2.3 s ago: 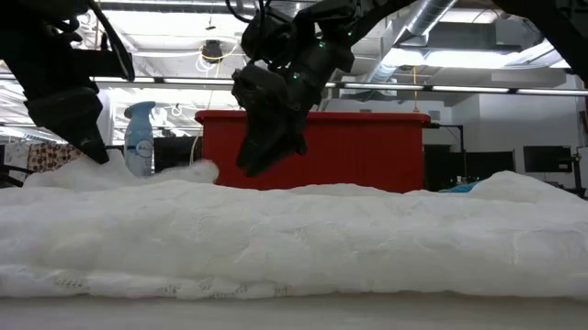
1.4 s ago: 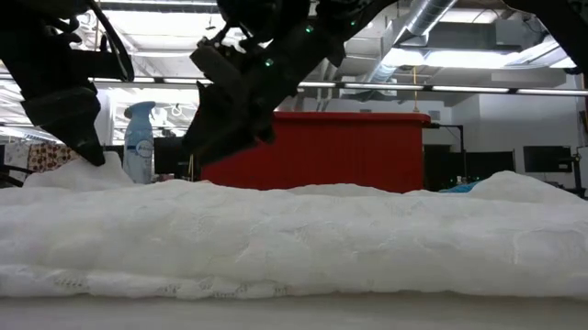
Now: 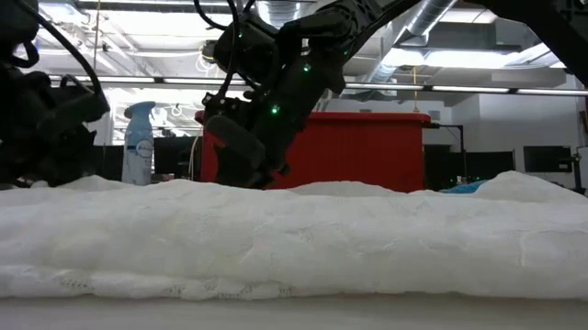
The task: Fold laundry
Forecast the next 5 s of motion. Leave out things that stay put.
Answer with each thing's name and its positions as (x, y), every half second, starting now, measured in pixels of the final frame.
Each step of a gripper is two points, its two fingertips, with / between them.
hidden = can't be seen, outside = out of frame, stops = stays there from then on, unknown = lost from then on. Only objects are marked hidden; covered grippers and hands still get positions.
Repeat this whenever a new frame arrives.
robot's left gripper: (103, 199)/(108, 197) (95, 207)/(100, 205) (79, 214)/(83, 213) (72, 221)/(76, 220) stops
robot's right gripper: (208, 211)/(224, 211) (281, 158)/(290, 161) (468, 192)/(475, 187) (520, 221)/(531, 212) (521, 172)/(535, 169) (512, 202)/(530, 196) (517, 223)/(531, 218) (555, 199)/(560, 196) (540, 192)/(546, 190) (545, 169)/(551, 167) (517, 194)/(518, 194)

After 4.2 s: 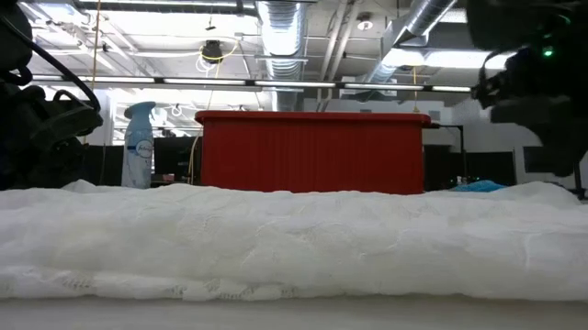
white lace garment: (294, 242) (293, 242) (292, 242) (292, 235) (290, 221) stops
robot's left gripper: (75, 222)/(80, 220) (75, 222)/(81, 220) (74, 225)/(82, 221) (96, 223)/(105, 220) (106, 219)/(114, 218) (100, 204)/(107, 202) (128, 189)/(135, 186) (111, 217)/(118, 216) (109, 222)/(115, 222) (139, 190)/(144, 188) (149, 173)/(153, 163)
robot's right gripper: (567, 177)/(572, 174) (524, 169)/(528, 169) (505, 211)/(507, 210) (480, 221)/(482, 220) (444, 206)/(446, 205) (446, 185)/(450, 184) (423, 191)/(427, 191) (432, 209)/(436, 208) (446, 201)/(450, 199) (437, 168)/(441, 167) (432, 124)/(435, 124)

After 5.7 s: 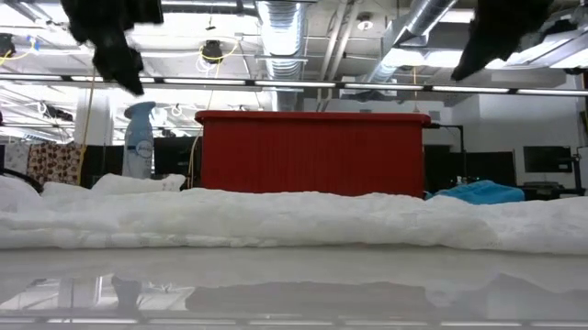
robot's left gripper: (141, 92)/(131, 69) outside outside outside outside outside outside outside outside outside outside
robot's right gripper: (455, 74)/(454, 77) outside outside/(569, 140) outside/(566, 176) outside outside outside outside outside outside outside

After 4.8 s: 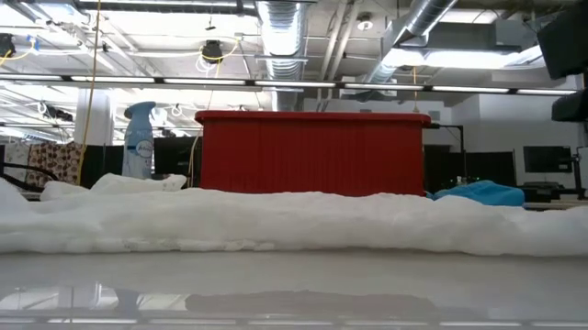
white lace garment: (285, 221) (296, 214) (289, 194) (283, 179) (283, 183) (283, 187) (283, 189) (280, 199) stops
robot's left gripper: outside outside (47, 104)/(47, 104) (85, 81)/(85, 81) (91, 111)/(91, 111) (107, 126)/(107, 126) (121, 125)/(121, 126) (117, 122)/(117, 132) (129, 91)/(136, 98) (78, 92)/(80, 83) (54, 163)/(48, 171)
robot's right gripper: outside outside (567, 135)/(566, 135) (528, 144)/(528, 144) (490, 149)/(490, 149) (472, 153)/(472, 153) (465, 155)/(466, 155) (456, 157)/(459, 156) (380, 143)/(382, 147) (293, 116)/(298, 126) (434, 166)/(429, 167)

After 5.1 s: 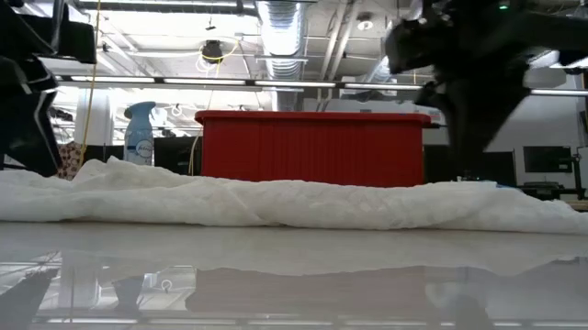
white lace garment: (279, 203) (279, 203) (279, 204) (279, 204) (279, 204) (279, 204) (279, 204) (275, 204) (266, 204) stops
robot's left gripper: (58, 165)/(54, 173) (53, 200)/(53, 200) (56, 218)/(56, 218) (54, 220)/(54, 220) (50, 220)/(50, 220) (46, 220)/(46, 220) (41, 221)/(41, 221) (27, 223)/(27, 223) (14, 207)/(14, 207) (56, 171)/(56, 171) (129, 33)/(129, 33)
robot's right gripper: (460, 171)/(455, 171) (495, 170)/(493, 170) (532, 193)/(531, 193) outside outside (552, 170)/(551, 170) (536, 228)/(535, 228) (576, 224)/(575, 224) (570, 220)/(569, 220) (409, 129)/(410, 131) (326, 106)/(327, 109)

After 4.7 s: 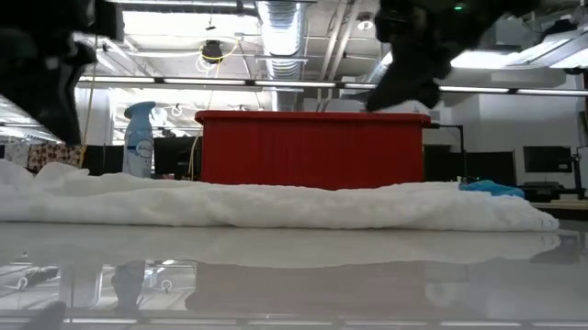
robot's left gripper: (78, 142)/(78, 142) (136, 6)/(136, 6) (139, 7)/(140, 7) (127, 16)/(127, 16) outside outside outside outside outside (111, 30)/(111, 30) (47, 110)/(46, 110)
robot's right gripper: (364, 107)/(365, 110) (316, 138)/(317, 139) (377, 210)/(377, 210) (398, 211)/(398, 211) (270, 58)/(272, 64) (140, 73)/(152, 74) (111, 163)/(124, 151) (112, 188)/(122, 172) (123, 189)/(129, 179) (138, 185)/(139, 185) (154, 177)/(155, 177)

